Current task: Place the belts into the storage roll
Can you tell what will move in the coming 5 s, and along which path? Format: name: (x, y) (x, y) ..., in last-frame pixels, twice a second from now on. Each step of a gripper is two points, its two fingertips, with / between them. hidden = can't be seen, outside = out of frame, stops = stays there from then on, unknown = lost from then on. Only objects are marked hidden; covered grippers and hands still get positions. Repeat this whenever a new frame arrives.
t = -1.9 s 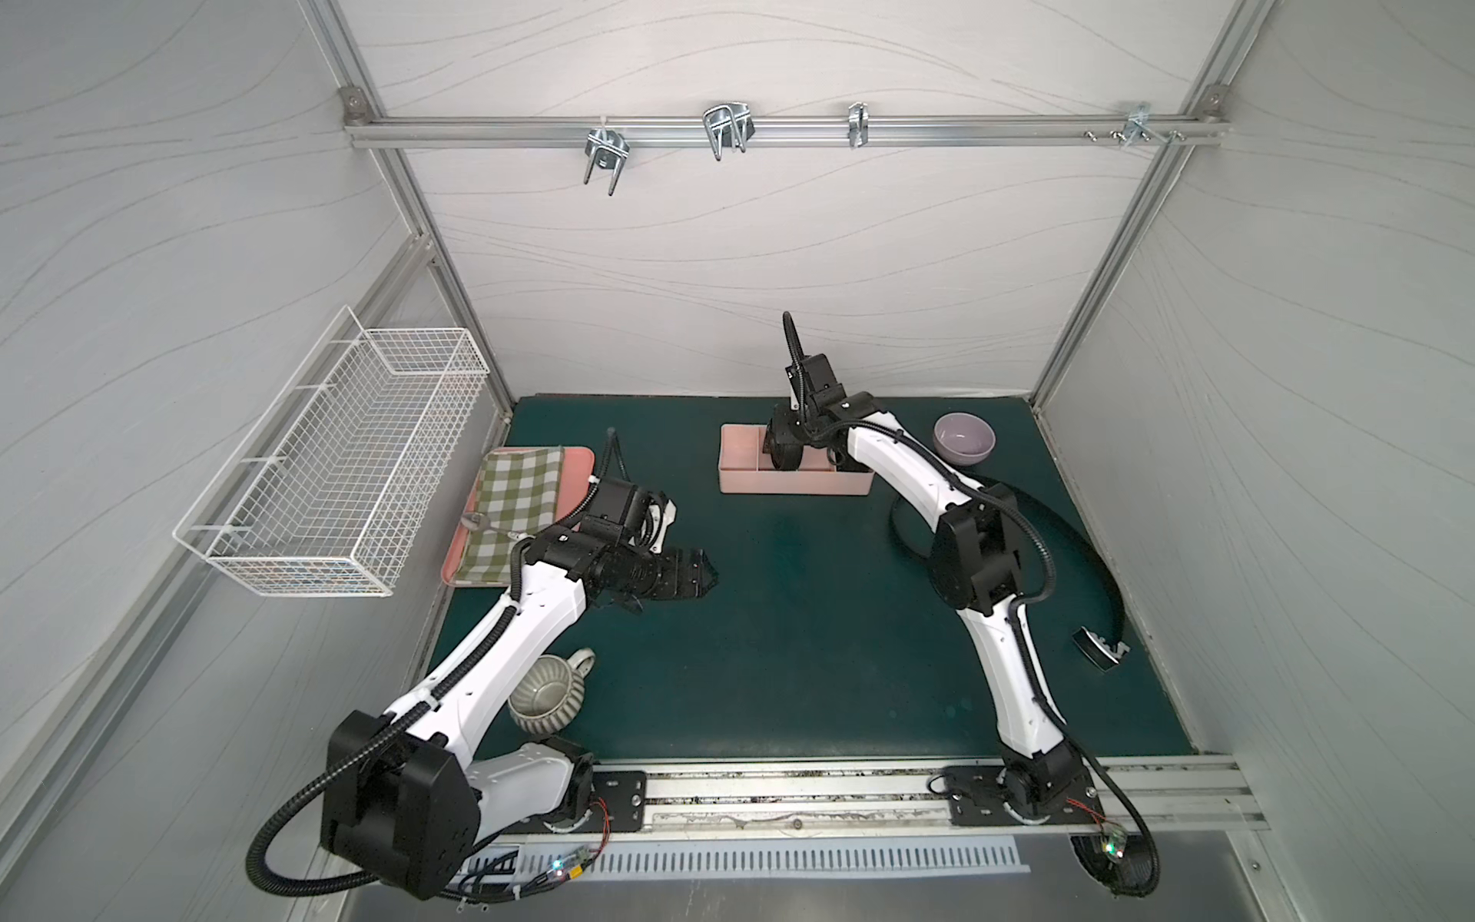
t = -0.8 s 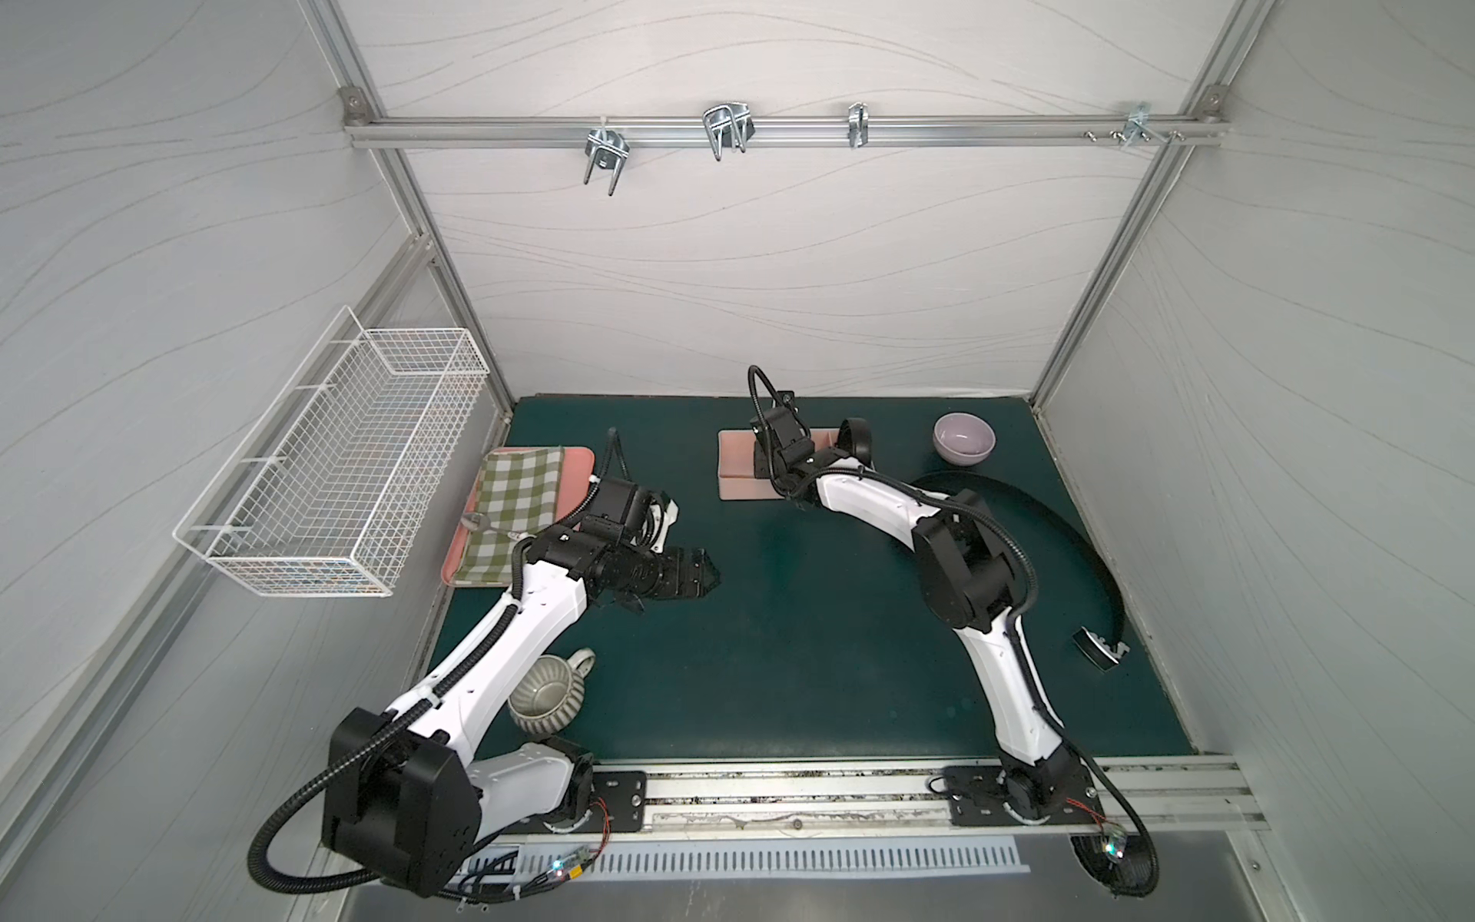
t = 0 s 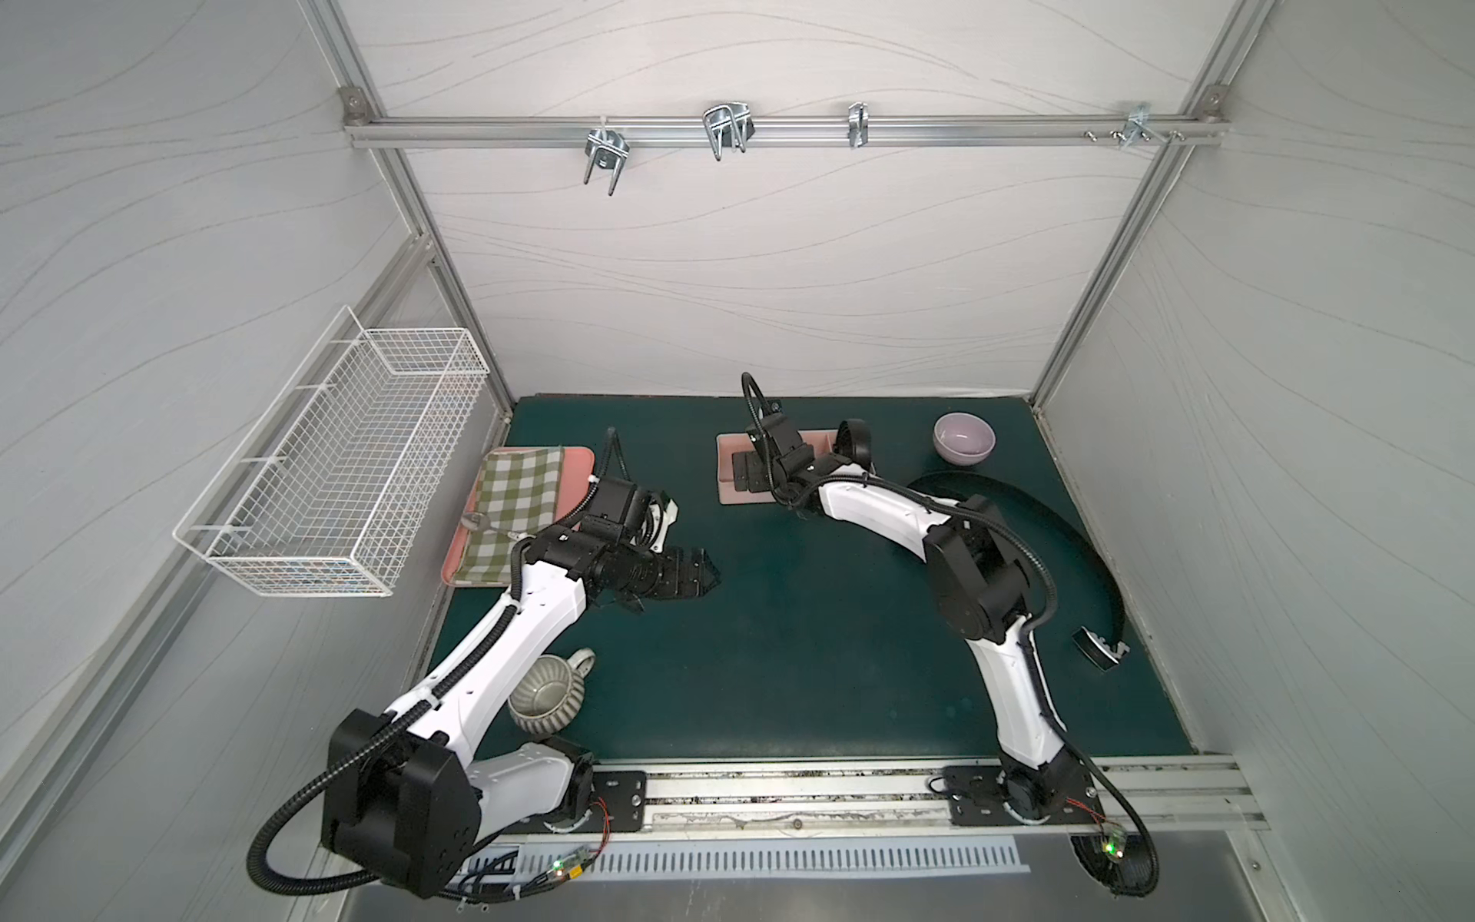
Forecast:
black belt with silver buckle: (1014, 530) (1014, 530) (1010, 532) (1006, 534) (944, 570) (868, 614) (855, 619) (857, 615) stops
left gripper: (717, 581)/(717, 569) (705, 576)/(705, 562) (711, 579)/(711, 567) (718, 583)/(718, 571) (697, 580)/(697, 566) (669, 577)/(669, 559) (710, 615)/(720, 603) (767, 664)/(790, 659) (792, 644)/(812, 644) (790, 640)/(808, 641) (768, 633)/(783, 635)
right gripper: (735, 479)/(737, 463) (846, 484)/(846, 463) (863, 508)/(869, 498) (879, 532)/(892, 532) (833, 586)/(847, 589) (771, 647)/(784, 651) (823, 615)/(830, 612) (903, 560)/(903, 546) (902, 562)/(902, 548) (898, 550)/(900, 533) (904, 539)/(908, 518)

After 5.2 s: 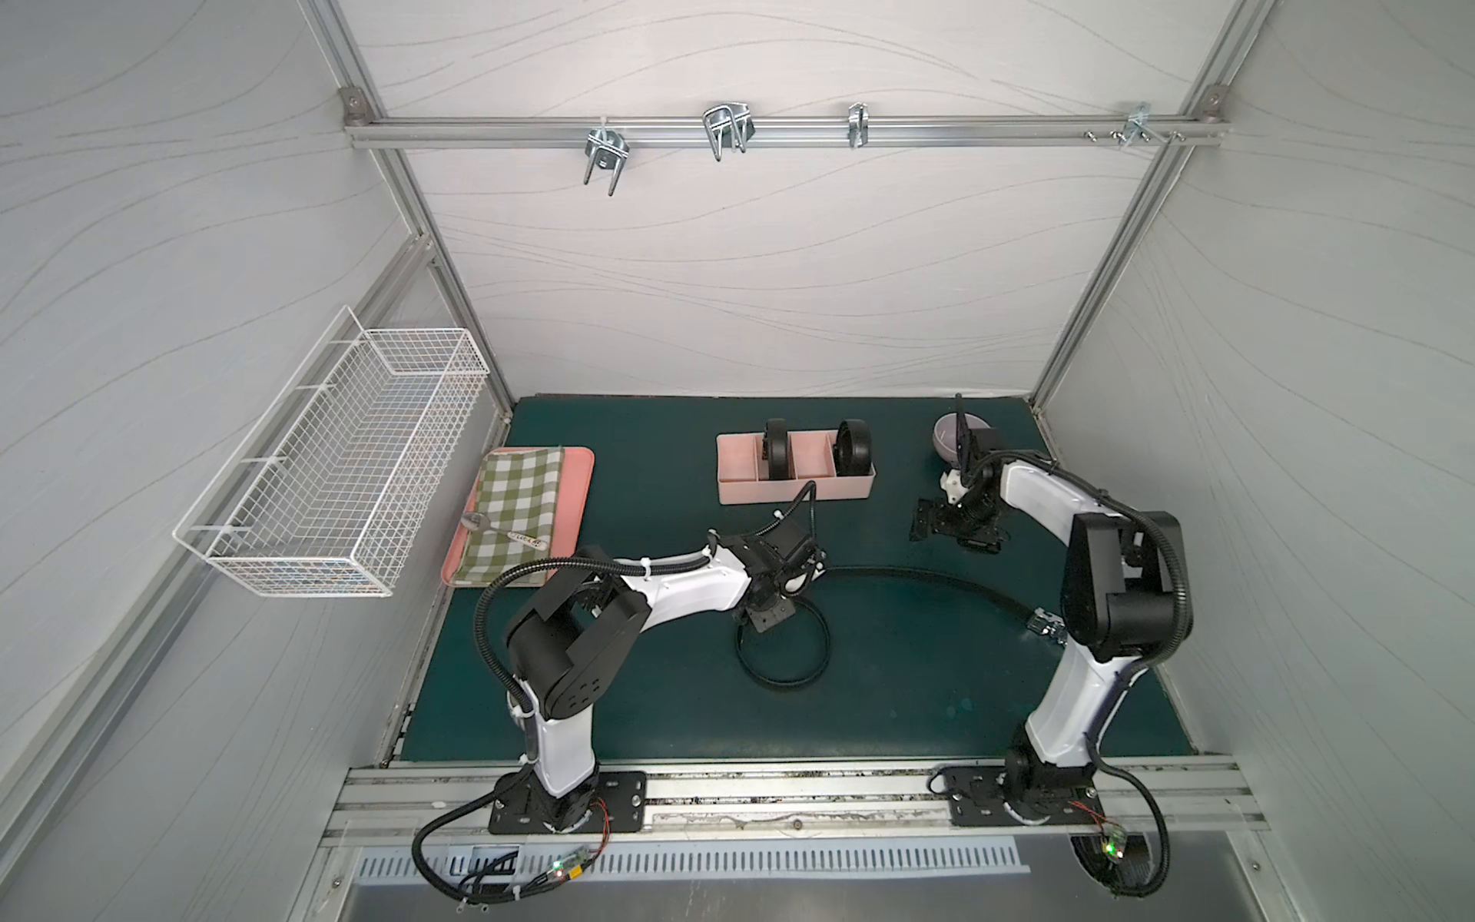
black belt with silver buckle: (860, 615) (828, 594) (824, 599) (804, 607) (771, 615) (758, 618) stops
left gripper: (758, 625)/(770, 629) (725, 576)/(737, 580) (720, 572)/(731, 575) (718, 572)/(730, 575) (717, 570)/(729, 573) (717, 569)/(728, 572) (717, 569)/(728, 572) (716, 568)/(728, 571) (712, 567)/(727, 569) (704, 568)/(722, 566) (695, 569)/(717, 563)
right gripper: (910, 537)/(915, 514) (896, 588)/(903, 569) (889, 615)/(896, 601) (862, 621)/(868, 606) (818, 619)/(821, 603) (790, 612)/(795, 599) (767, 606)/(779, 596) (757, 606)/(772, 597) stops

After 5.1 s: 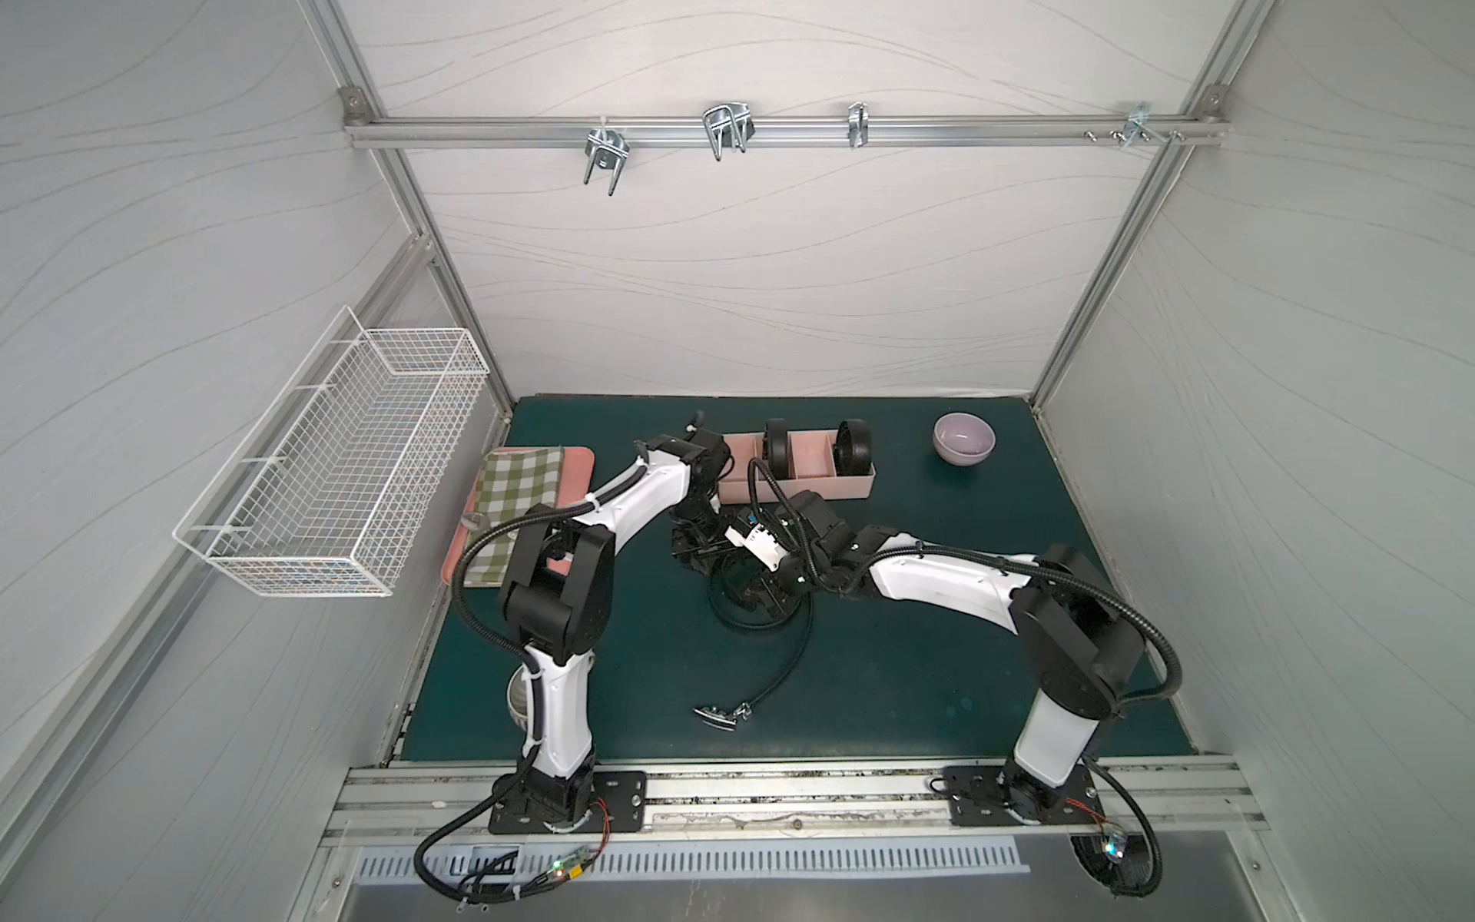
black belt with silver buckle: (758, 620) (760, 620) (764, 619) (765, 614) (758, 617) (753, 631) (755, 640) (756, 650) (760, 666) (775, 672) (785, 670)
left gripper: (694, 569)/(717, 562) (732, 591)/(737, 566) (753, 689)/(776, 667) (748, 707)/(770, 698) (713, 700)/(726, 698) (687, 630)/(699, 630) (703, 583)/(714, 579) (697, 571)/(709, 569) (699, 616)/(711, 614) (721, 651)/(732, 648) (733, 639)/(745, 641)
right gripper: (751, 606)/(765, 599) (761, 606)/(775, 599) (785, 607)/(798, 600) (795, 605)/(808, 598) (797, 612)/(811, 605) (791, 651)/(804, 646) (797, 691)/(811, 686) (808, 709)/(822, 704) (811, 712)/(825, 708) (825, 720)/(839, 716) (840, 728)/(854, 723)

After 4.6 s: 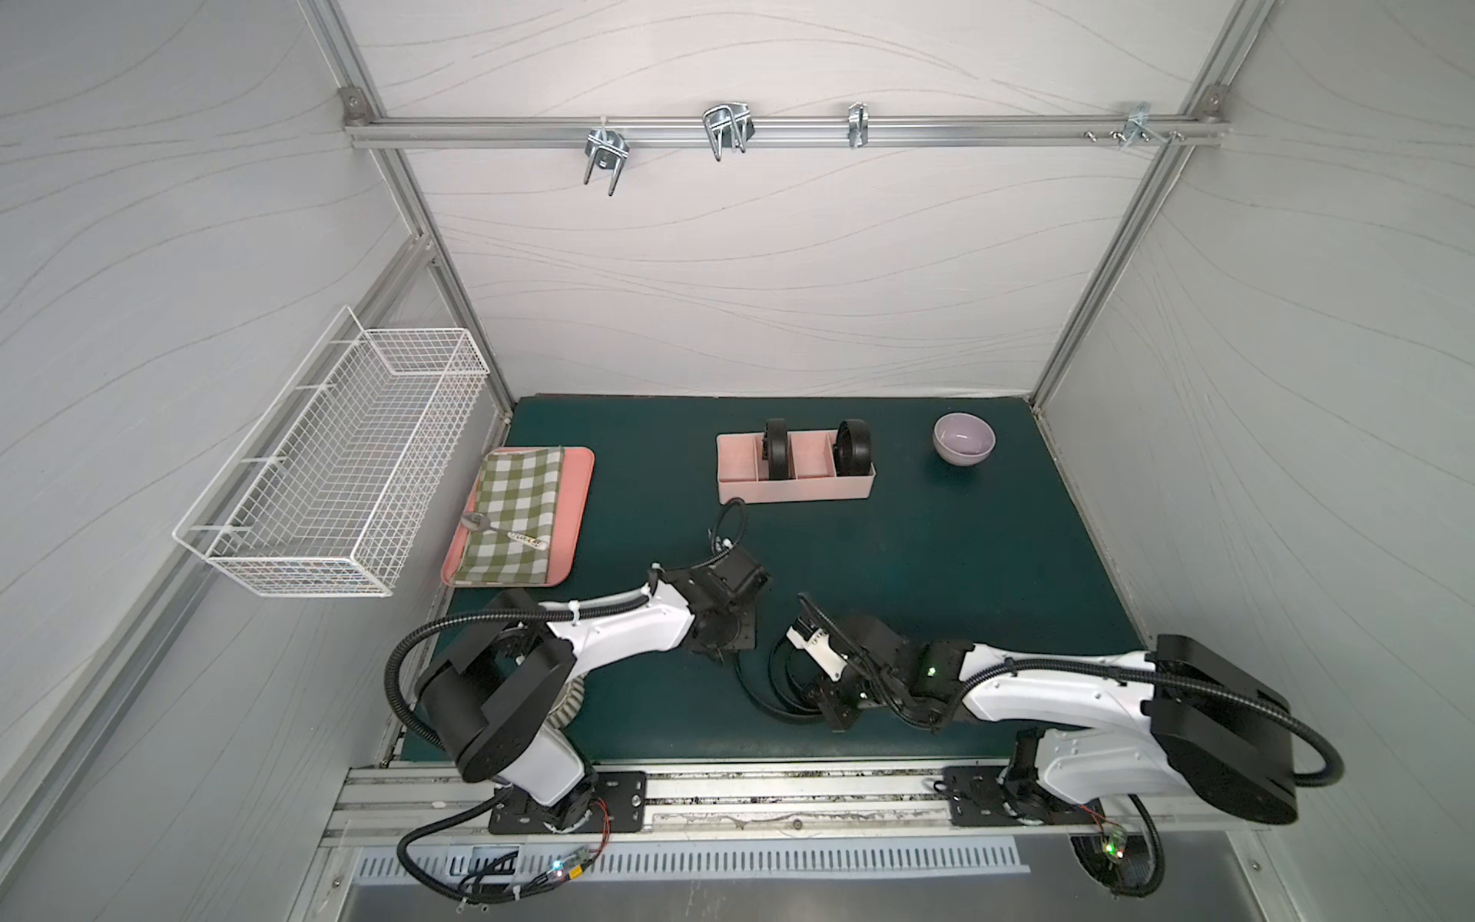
black belt with silver buckle: (777, 673) (786, 669) (786, 658) (775, 644) (780, 642) stops
left gripper: (724, 655)/(735, 652) (735, 636)/(746, 640) (740, 638)/(751, 643) (755, 589)/(766, 592) (777, 576)/(789, 578) (796, 560)/(809, 559) (776, 526)/(791, 507) (689, 627)/(692, 604) (723, 687)/(726, 664) (735, 703)/(744, 680) (739, 702)/(751, 684)
right gripper: (827, 721)/(841, 717) (842, 729)/(856, 724) (844, 735)/(858, 730) (801, 725)/(814, 720) (799, 733)/(812, 729) (800, 743)/(814, 738) (805, 745)/(819, 740) stops

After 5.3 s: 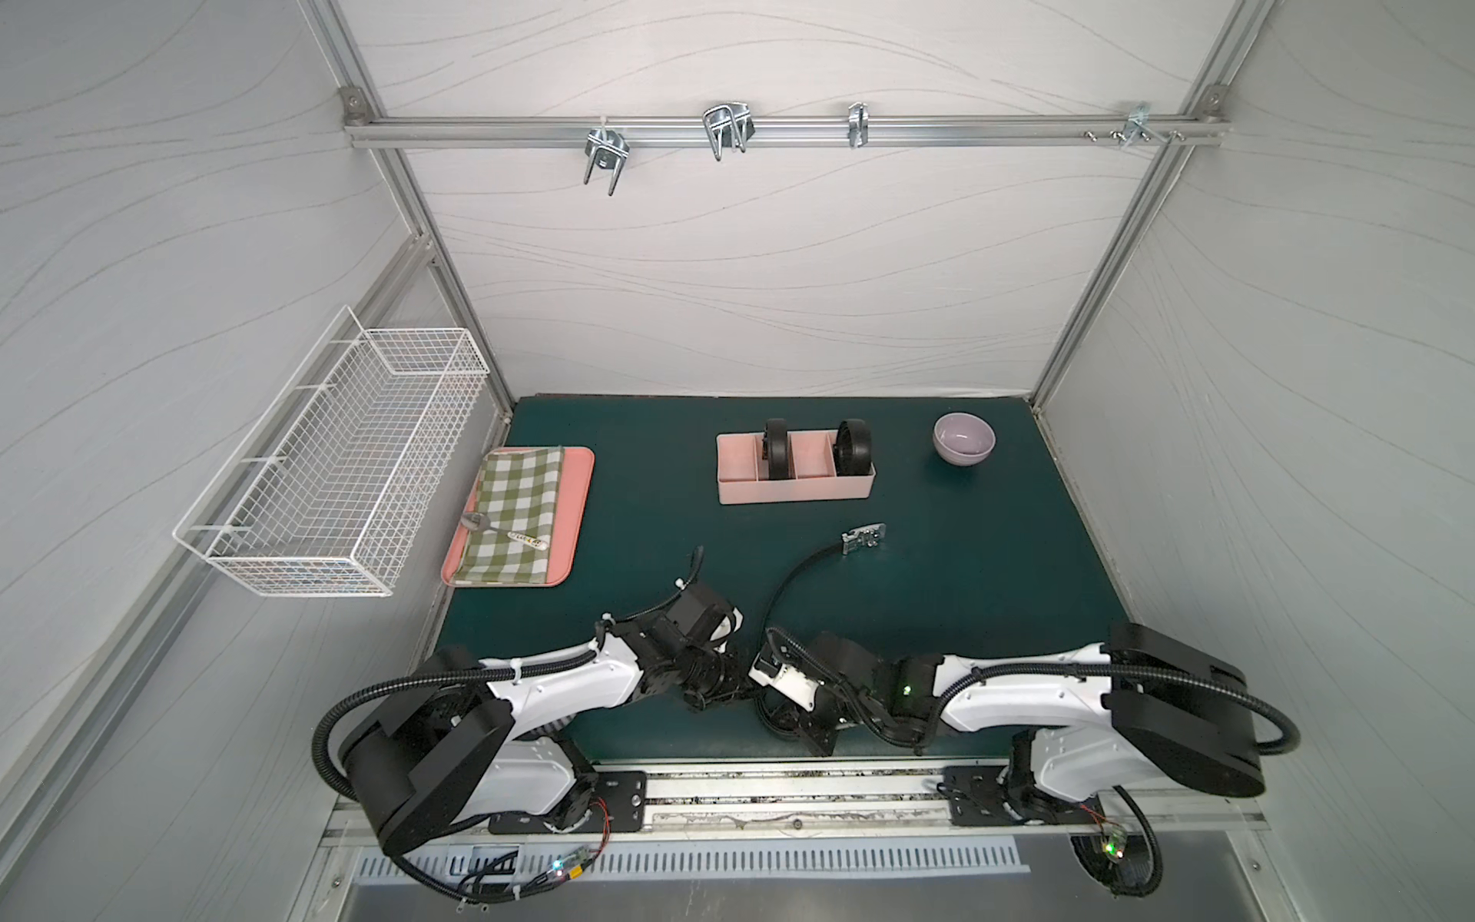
left gripper: (742, 701)/(756, 687) (747, 705)/(761, 689) (740, 708)/(751, 698) (705, 698)/(717, 696) (704, 696)/(716, 696) (703, 694)/(714, 696) (711, 668)/(723, 670) (724, 635)/(735, 637) (727, 615)/(738, 617) stops
right gripper: (814, 745)/(827, 740) (821, 747)/(837, 742) (825, 701)/(848, 717) (804, 574)/(797, 556) (800, 583)/(801, 570) (800, 592)/(811, 588) (819, 621)/(830, 615) (820, 651)/(831, 644) (797, 667)/(807, 656) (802, 639)/(805, 616) (792, 612)/(793, 589)

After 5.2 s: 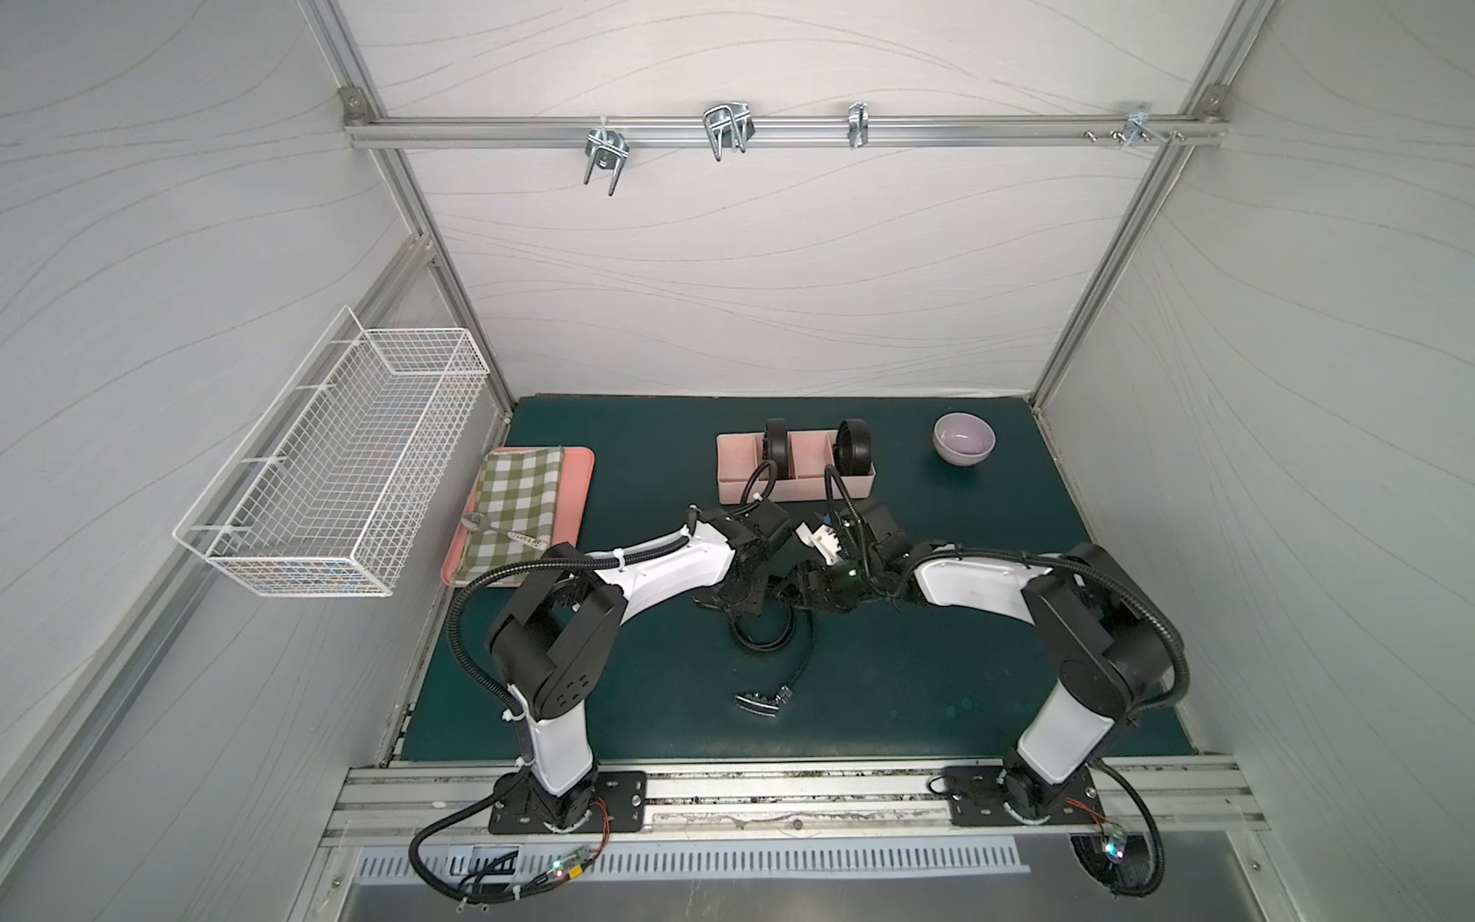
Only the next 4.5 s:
black belt with silver buckle: (770, 632) (770, 632) (773, 632) (792, 629) (808, 624) (814, 621) (812, 620) (792, 628) stops
left gripper: (726, 613)/(737, 615) (726, 613)/(737, 615) (729, 616)/(741, 619) (744, 615)/(756, 617) (752, 615)/(764, 617) (751, 617)/(763, 619) (754, 600)/(766, 602) (752, 582)/(764, 584) stops
right gripper: (786, 602)/(786, 581) (807, 606)/(809, 588) (810, 603)/(819, 594) (831, 600)/(842, 596) (856, 597)/(868, 592) (870, 595)/(881, 590) (861, 622)/(871, 615) (811, 650)/(821, 639) (830, 617)/(834, 598) (822, 594)/(828, 575)

